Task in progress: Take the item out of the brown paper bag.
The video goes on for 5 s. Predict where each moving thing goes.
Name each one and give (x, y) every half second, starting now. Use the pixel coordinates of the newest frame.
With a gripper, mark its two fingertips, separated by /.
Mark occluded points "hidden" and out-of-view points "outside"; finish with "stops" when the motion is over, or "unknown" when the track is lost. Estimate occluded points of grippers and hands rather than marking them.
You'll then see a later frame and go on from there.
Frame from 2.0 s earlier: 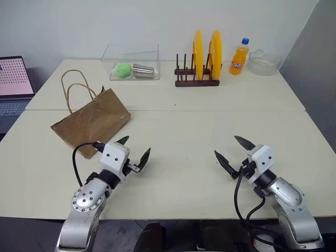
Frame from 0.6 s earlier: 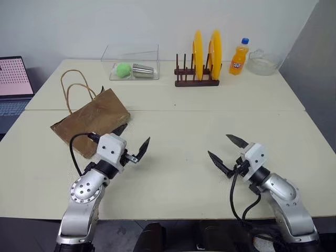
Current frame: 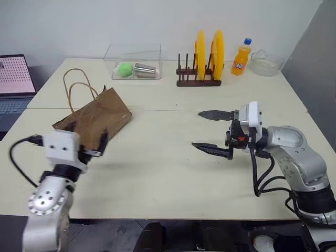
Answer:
brown paper bag: (91, 121) (91, 121) (90, 121) (89, 121) (89, 120) (91, 117) (104, 109) (142, 101) (165, 100) (185, 100) (183, 107)
left gripper: (75, 121)/(107, 129) (30, 101)/(61, 111) (45, 90)/(72, 99) (60, 79)/(82, 88) (71, 78)/(81, 83) (83, 74)/(86, 75) (106, 58)/(108, 60) (147, 41)/(150, 44) (184, 47)/(187, 50) (205, 43)/(207, 46) (200, 59)/(202, 62)
right gripper: (198, 114)/(191, 143) (187, 119)/(187, 150) (186, 114)/(184, 145) (185, 109)/(181, 139) (185, 107)/(180, 138) (186, 106)/(181, 137) (192, 107)/(185, 138) (205, 108)/(194, 137) (233, 109)/(215, 131) (246, 109)/(224, 131) (246, 114)/(224, 135)

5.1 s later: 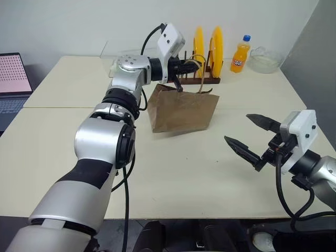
brown paper bag: (182, 108) (176, 108) (172, 110) (170, 110) (170, 110) (170, 110) (169, 110) (168, 112) (166, 117) (164, 132) (166, 137)
left gripper: (200, 62)/(202, 65) (186, 64)/(188, 67) (180, 71)/(183, 77) (162, 74)/(171, 90) (147, 86)/(155, 101) (136, 111)/(149, 125) (139, 124)/(155, 138) (143, 125)/(159, 140) (144, 134)/(159, 151) (146, 151)/(158, 171) (154, 151)/(156, 175)
right gripper: (246, 115)/(224, 136) (235, 120)/(214, 142) (225, 119)/(206, 142) (223, 114)/(204, 136) (217, 100)/(201, 121) (200, 80)/(193, 95) (183, 78)/(182, 90) (179, 91)/(179, 101) (180, 108)/(180, 113) (181, 128)/(181, 131) (191, 139)/(189, 153)

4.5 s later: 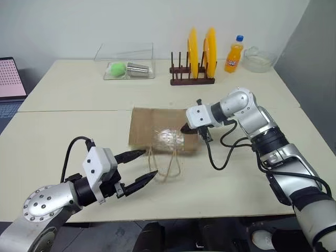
brown paper bag: (164, 132) (166, 137) (168, 142) (168, 142) (168, 142) (169, 136) (170, 130) stops
left gripper: (146, 151)/(158, 171) (154, 151)/(156, 175) (162, 151)/(154, 178) (170, 159)/(160, 182) (173, 174)/(169, 182) (177, 154)/(176, 157) (181, 132)/(182, 135) (182, 130)/(183, 133) (183, 123)/(183, 125) (184, 96)/(184, 99) (184, 88)/(184, 91)
right gripper: (181, 128)/(181, 131) (191, 139)/(189, 153) (201, 150)/(197, 175) (203, 152)/(199, 176) (204, 152)/(200, 177) (194, 155)/(195, 181) (182, 158)/(186, 182) (169, 154)/(174, 169) (169, 162)/(171, 165) (174, 170)/(175, 173) (183, 167)/(185, 174)

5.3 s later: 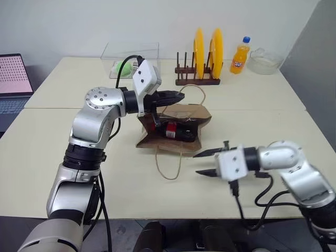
brown paper bag: (173, 129) (173, 126) (172, 126) (173, 126) (171, 126) (169, 125) (169, 123) (169, 122) stops
cola bottle with red cap: (175, 131) (175, 130) (174, 130) (173, 130) (171, 130) (170, 129) (165, 128) (176, 102) (237, 115) (251, 132) (251, 135)
left gripper: (184, 94)/(184, 97) (183, 88)/(183, 91) (184, 87)/(184, 89) (185, 86)/(185, 88) (182, 85)/(182, 88) (178, 85)/(178, 88) (177, 84)/(177, 87) (178, 84)/(178, 87) stops
right gripper: (193, 156)/(195, 172) (168, 131)/(169, 148) (166, 125)/(166, 143) (168, 124)/(168, 140) (168, 122)/(168, 139) (168, 121)/(168, 138) (167, 119)/(168, 138) (183, 90)/(184, 121) (239, 106)/(236, 126) (252, 123)/(249, 140) (253, 120)/(249, 143)

